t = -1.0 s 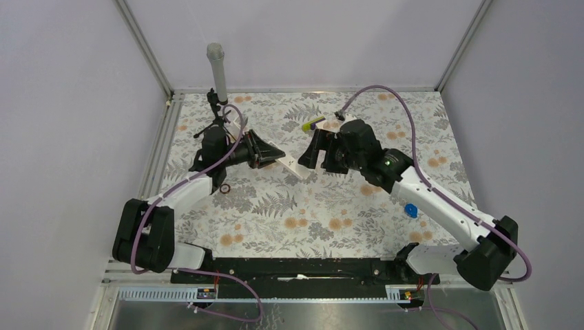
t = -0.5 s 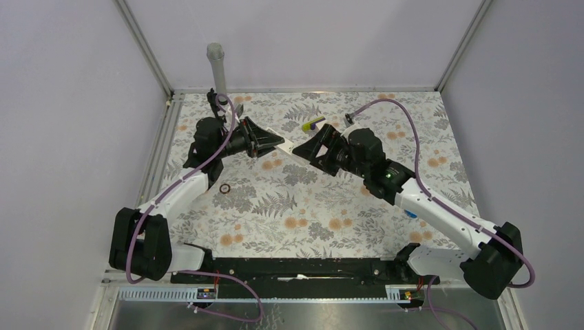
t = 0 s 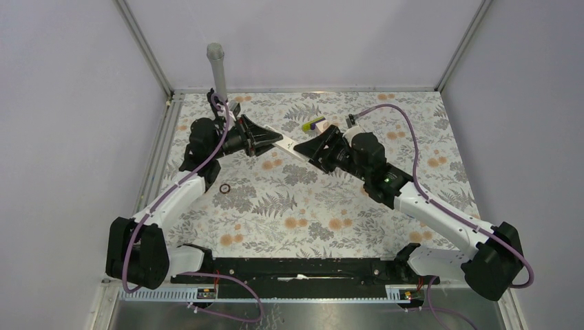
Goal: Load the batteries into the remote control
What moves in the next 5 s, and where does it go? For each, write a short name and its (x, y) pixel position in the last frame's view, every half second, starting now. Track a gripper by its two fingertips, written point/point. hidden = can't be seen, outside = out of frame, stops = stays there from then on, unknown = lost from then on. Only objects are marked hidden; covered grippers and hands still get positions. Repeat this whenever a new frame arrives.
white remote control: (287, 145) (285, 142) (283, 140) (278, 135) (275, 141) (272, 152) (273, 154) (290, 144) hidden hidden hidden
robot's left gripper: (282, 139)/(282, 136) (281, 137)/(281, 134) (278, 134)/(277, 131) (274, 131)/(274, 127) (271, 136)/(271, 134) (269, 147)/(270, 146) (268, 148)/(269, 149) (237, 144)/(255, 143) (212, 147)/(236, 143) (209, 149)/(233, 143) (207, 149)/(232, 143)
robot's right gripper: (295, 146)/(303, 154) (291, 141)/(295, 146) (287, 138)/(289, 141) (282, 132)/(284, 135) (281, 142)/(293, 147) (278, 164)/(282, 157) (274, 168)/(274, 167) (305, 157)/(309, 156) (355, 179)/(359, 177) (352, 182)/(357, 180) (332, 178)/(347, 173)

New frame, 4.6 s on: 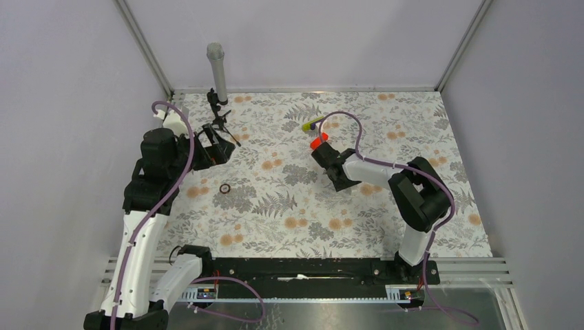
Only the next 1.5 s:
robot's left gripper: (209, 150)/(233, 144) (207, 148)/(231, 143) (183, 146)/(210, 138) (163, 160)/(192, 149)
robot's right gripper: (346, 186)/(357, 181) (332, 173)/(347, 169) (401, 127)/(433, 138) (463, 132)/(493, 153)

